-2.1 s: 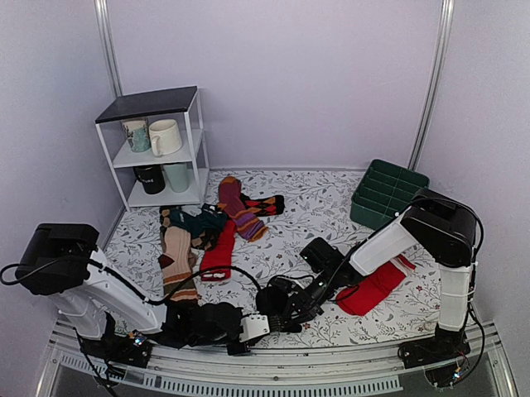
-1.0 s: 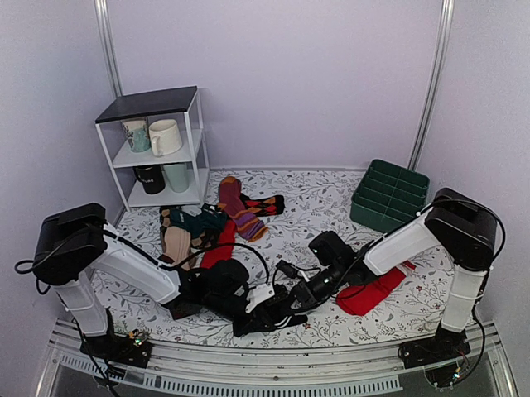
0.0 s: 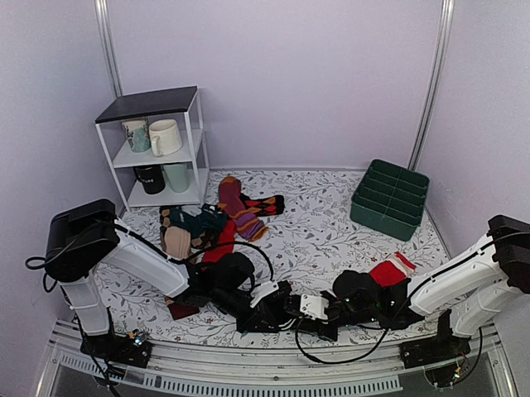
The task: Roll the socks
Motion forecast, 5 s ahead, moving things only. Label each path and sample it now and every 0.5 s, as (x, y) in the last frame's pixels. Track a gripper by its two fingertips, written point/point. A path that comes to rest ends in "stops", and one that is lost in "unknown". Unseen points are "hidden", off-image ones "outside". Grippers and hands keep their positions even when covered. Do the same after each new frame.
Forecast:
robot's left gripper: (276, 330)/(276, 331) (276, 330)/(276, 331) (276, 331)/(276, 331) (266, 319)/(268, 322) (244, 322)/(245, 329) (259, 318)/(260, 332) (260, 322)/(260, 335) (263, 325)/(264, 326) (269, 326)/(269, 327) (277, 328)/(277, 328) (277, 328)/(277, 328)
robot's right gripper: (291, 329)/(292, 315) (291, 334)/(291, 320) (287, 330)/(287, 324) (282, 330)/(283, 327) (278, 329)/(279, 327) (274, 331)/(275, 330) (274, 331)/(275, 330) (274, 331)/(275, 330) (277, 324)/(280, 317) (290, 325)/(291, 310) (289, 332)/(290, 318)

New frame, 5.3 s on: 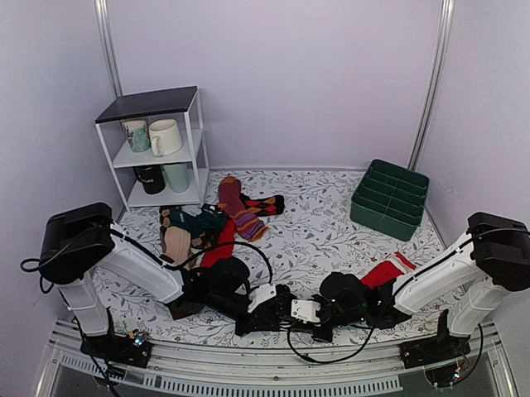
robot's left gripper: (277, 328)/(277, 328) (250, 316)/(252, 324) (262, 312)/(264, 328) (266, 324)/(266, 340) (268, 332)/(268, 332) (271, 330)/(271, 331) (273, 330)/(273, 331) (274, 331)/(274, 331) (266, 319)/(268, 335) (250, 314)/(253, 332) (257, 318)/(259, 337)
robot's right gripper: (288, 327)/(288, 323) (280, 331)/(281, 328) (277, 334)/(278, 333) (280, 336)/(281, 335) (280, 336)/(281, 335) (289, 309)/(291, 299) (294, 340)/(295, 325) (291, 338)/(293, 323) (284, 333)/(284, 328) (278, 330)/(279, 326) (275, 331)/(277, 329)

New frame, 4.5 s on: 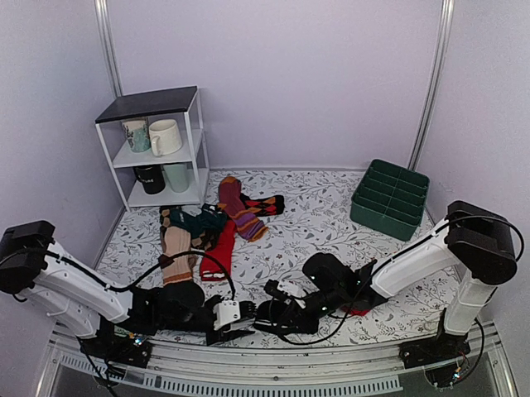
robot's left gripper: (251, 313)/(253, 332) (257, 317)/(259, 336) (260, 318)/(262, 336) (261, 323)/(262, 338) (264, 323)/(264, 339) (265, 331)/(265, 332) (269, 332)/(269, 333) (273, 333)/(273, 334) (273, 333)/(273, 333) (263, 322)/(264, 337) (254, 318)/(256, 336)
robot's right gripper: (277, 330)/(278, 326) (275, 331)/(277, 329) (275, 333)/(277, 331) (275, 333)/(276, 331) (275, 333)/(277, 331) (275, 334)/(277, 332) (288, 322)/(292, 312) (288, 339)/(288, 321) (286, 344)/(286, 327) (278, 334)/(279, 328) (274, 327)/(275, 324)

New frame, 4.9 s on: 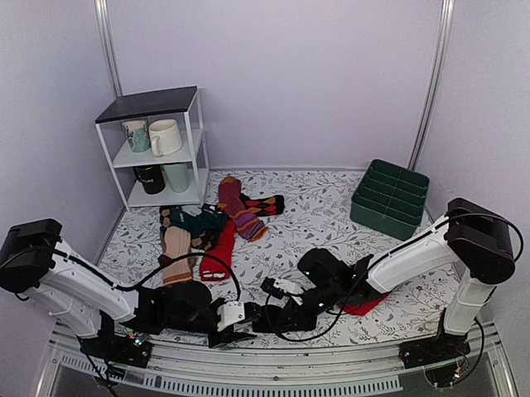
robot's left gripper: (253, 319)/(255, 336) (256, 318)/(257, 338) (261, 319)/(262, 334) (265, 321)/(266, 335) (266, 329)/(266, 331) (270, 327)/(270, 328) stops
robot's right gripper: (276, 327)/(277, 324) (274, 328)/(276, 326) (275, 330)/(277, 328) (275, 330)/(277, 328) (274, 327)/(277, 323) (288, 319)/(290, 305) (279, 337)/(280, 321) (278, 333)/(281, 320) (278, 334)/(282, 320) (296, 336)/(300, 320) (289, 336)/(291, 319)

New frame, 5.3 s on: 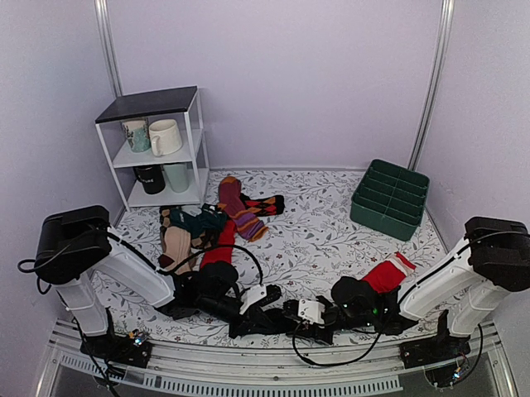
black socks with white stripes: (277, 322) (277, 322) (277, 321) (277, 320) (277, 321) (277, 322) (278, 323) (280, 324) (282, 328) (284, 332) (286, 334)
robot's left gripper: (272, 330)/(272, 331) (272, 330)/(272, 331) (269, 327)/(270, 331) (248, 322)/(249, 332) (258, 321)/(259, 334) (263, 318)/(265, 334) (267, 323)/(268, 333) (272, 328)/(272, 330) (273, 333)/(273, 335) (281, 338)/(280, 340) (283, 339)/(283, 341)
robot's right gripper: (286, 333)/(288, 316) (279, 335)/(280, 321) (278, 328)/(279, 324) (277, 323)/(278, 321) (278, 324)/(279, 323) (279, 326)/(280, 325) (279, 327)/(280, 326) (279, 327)/(281, 326) (292, 312)/(296, 305) (300, 325)/(302, 311) (299, 340)/(300, 319)

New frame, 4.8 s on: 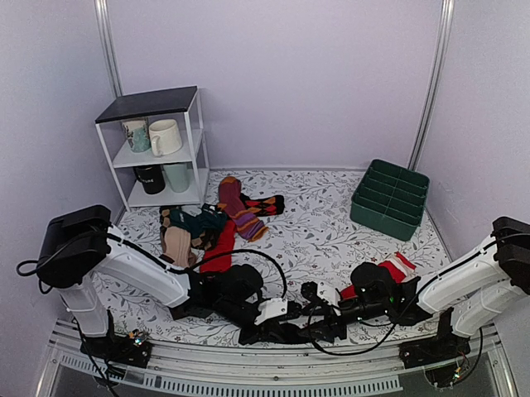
black socks with white stripes: (286, 333) (286, 334) (287, 334) (291, 334) (293, 334) (293, 334) (293, 334) (292, 334) (294, 330) (310, 298) (345, 212)
robot's left gripper: (282, 339)/(282, 341) (281, 339)/(281, 341) (282, 339)/(282, 341) (283, 338)/(283, 340) (284, 337)/(284, 338) (284, 337)/(284, 338) (284, 337)/(284, 338) (284, 337)/(284, 338) (281, 331)/(282, 338) (255, 302)/(260, 316) (256, 290)/(261, 303)
robot's right gripper: (298, 333)/(300, 313) (296, 346)/(296, 324) (299, 345)/(303, 319) (307, 345)/(312, 315) (306, 346)/(310, 316) (298, 350)/(304, 320) (295, 351)/(300, 324) (293, 344)/(296, 329) (290, 335)/(291, 333) (303, 319)/(304, 316) (349, 199)/(351, 197)

